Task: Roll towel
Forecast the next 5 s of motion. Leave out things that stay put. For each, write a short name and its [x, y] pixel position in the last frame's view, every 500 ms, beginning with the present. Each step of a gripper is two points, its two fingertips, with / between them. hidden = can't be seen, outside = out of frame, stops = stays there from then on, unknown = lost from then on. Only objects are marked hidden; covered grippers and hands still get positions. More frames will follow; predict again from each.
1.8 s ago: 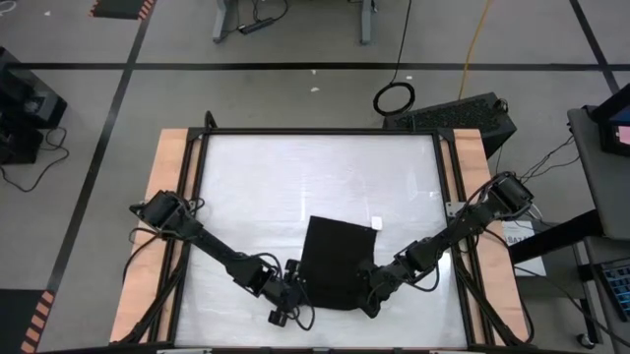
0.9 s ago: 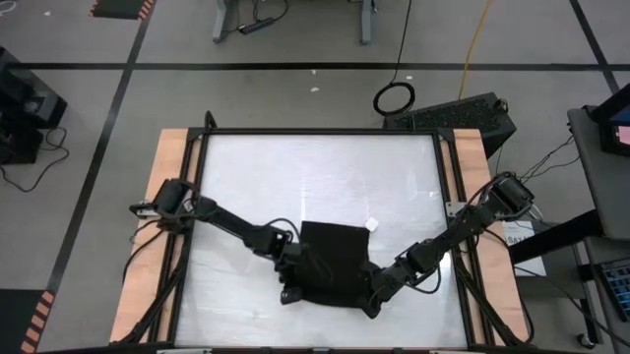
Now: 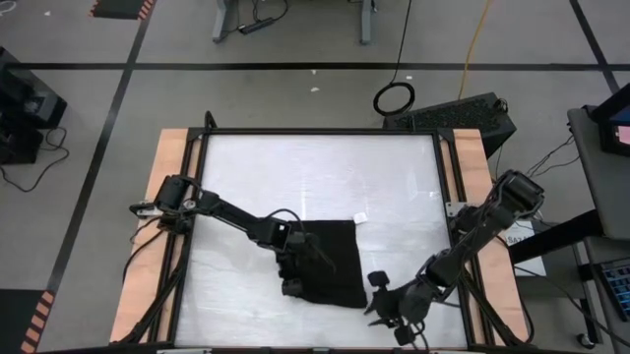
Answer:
black towel with white tag: [324, 264] [324, 264] [323, 263] [327, 268] [329, 278] stops
robot's left gripper: [299, 296]/[299, 297] [298, 297]/[298, 297] [298, 297]/[298, 298] [293, 300]/[293, 300] [288, 309]/[288, 310] [292, 303]/[292, 304] [292, 295]/[292, 299] [291, 277]/[290, 289] [300, 296]/[293, 309] [298, 298]/[291, 309] [296, 298]/[293, 303]
robot's right gripper: [369, 325]/[365, 316] [365, 318]/[359, 298] [360, 301]/[358, 288] [364, 306]/[363, 305] [362, 324]/[362, 323] [363, 319]/[363, 319] [363, 312]/[363, 310] stops

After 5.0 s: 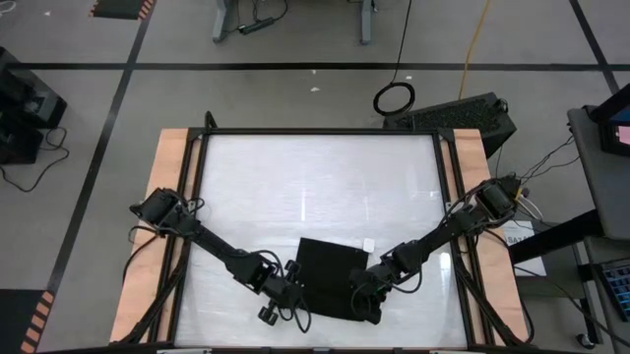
black towel with white tag: [329, 279] [329, 278] [329, 277] [329, 276] [329, 276] [326, 278] [329, 291] [332, 294] [334, 290] [336, 287] [337, 285]
robot's left gripper: [296, 298]/[293, 303] [295, 299]/[295, 300] [295, 300]/[294, 300] [295, 300]/[295, 301] [295, 301]/[295, 301] [293, 306]/[293, 306] [289, 314]/[289, 314] [295, 316]/[295, 316] [295, 301]/[295, 301] [294, 289]/[294, 290] [294, 282]/[297, 291]
robot's right gripper: [362, 310]/[363, 308] [365, 310]/[365, 302] [370, 321]/[365, 306] [365, 319]/[360, 305] [363, 316]/[359, 302] [361, 303]/[361, 302] [361, 328]/[361, 328] [362, 335]/[362, 335] [359, 323]/[359, 322] [360, 314]/[361, 313] [363, 313]/[363, 312]

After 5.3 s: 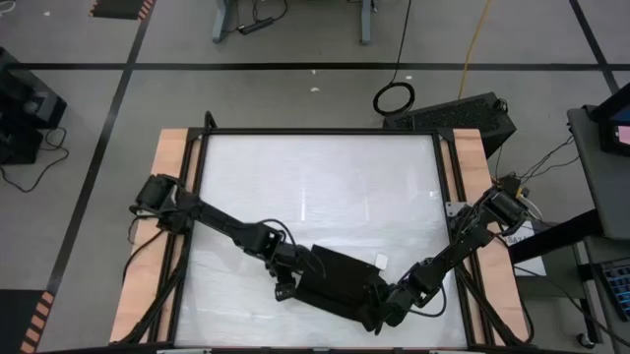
robot's left gripper: [292, 278]/[294, 289] [301, 311]/[294, 323] [310, 298]/[304, 311] [311, 291]/[305, 303] [311, 289]/[304, 304] [309, 288]/[309, 289] [309, 289]/[309, 290] [309, 288]/[309, 289] [309, 288]/[308, 289] [309, 288]/[308, 290] [307, 291]/[301, 302]
robot's right gripper: [365, 316]/[366, 315] [365, 315]/[365, 315] [364, 314]/[365, 314] [364, 314]/[365, 314] [363, 315]/[365, 314] [369, 313]/[371, 308] [368, 334]/[363, 319] [359, 325]/[356, 312] [368, 317]/[365, 303] [368, 317]/[366, 302] [367, 308]/[367, 296]

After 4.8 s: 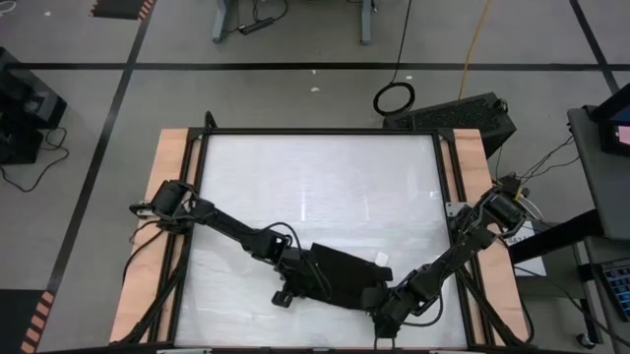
black towel with white tag: [338, 279] [340, 277] [335, 289] [337, 298] [334, 298] [330, 294] stops
robot's left gripper: [309, 290]/[304, 298] [309, 286]/[303, 297] [303, 304]/[303, 305] [305, 305]/[305, 306] [304, 305]/[304, 305] [302, 303]/[302, 303] [300, 301]/[301, 302] stops
robot's right gripper: [369, 313]/[368, 298] [368, 301]/[368, 297] [369, 316]/[370, 313] [373, 327]/[374, 324] [371, 325]/[372, 323] [368, 319]/[371, 315] [374, 331]/[375, 319] [364, 326]/[361, 314] [361, 325]/[358, 313] [363, 315]/[361, 304] [362, 318]/[361, 307]

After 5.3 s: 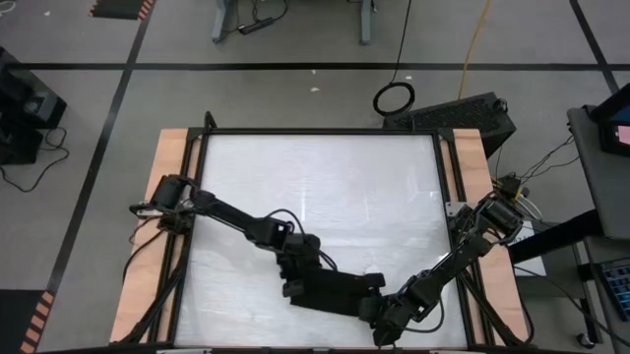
robot's left gripper: [302, 294]/[302, 300] [291, 289]/[289, 298] [300, 298]/[294, 308] [302, 293]/[293, 309] [300, 292]/[297, 300] [298, 306]/[298, 307] [303, 310]/[303, 311] [296, 303]/[296, 304] [294, 298]/[294, 298] [291, 300]/[291, 300] [296, 297]/[296, 297]
robot's right gripper: [363, 318]/[361, 307] [363, 318]/[362, 307] [363, 318]/[362, 307] [363, 317]/[362, 306] [363, 317]/[362, 307] [366, 320]/[366, 319] [371, 330]/[371, 329] [361, 318]/[362, 317] [361, 304]/[362, 303] [368, 312]/[371, 302] [367, 317]/[365, 304]

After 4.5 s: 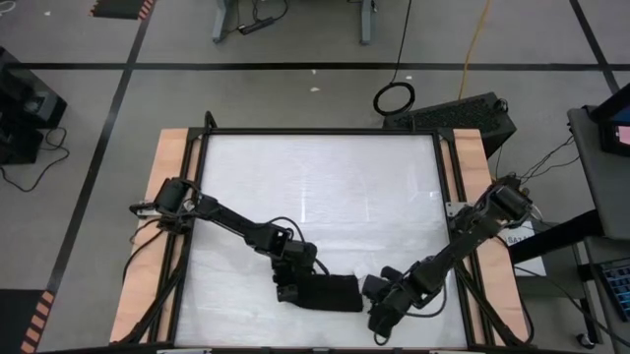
robot's left gripper: [291, 300]/[291, 300] [296, 297]/[296, 297] [297, 295]/[297, 295] [297, 298]/[297, 298] [295, 302]/[295, 303] [295, 299]/[295, 300] [296, 294]/[296, 300] [293, 275]/[292, 286] [307, 291]/[299, 305] stops
robot's right gripper: [368, 312]/[371, 302] [367, 317]/[365, 304] [364, 310]/[363, 294] [366, 312]/[366, 310] [365, 321]/[365, 320] [365, 314]/[366, 313] [366, 309]/[367, 309] stops

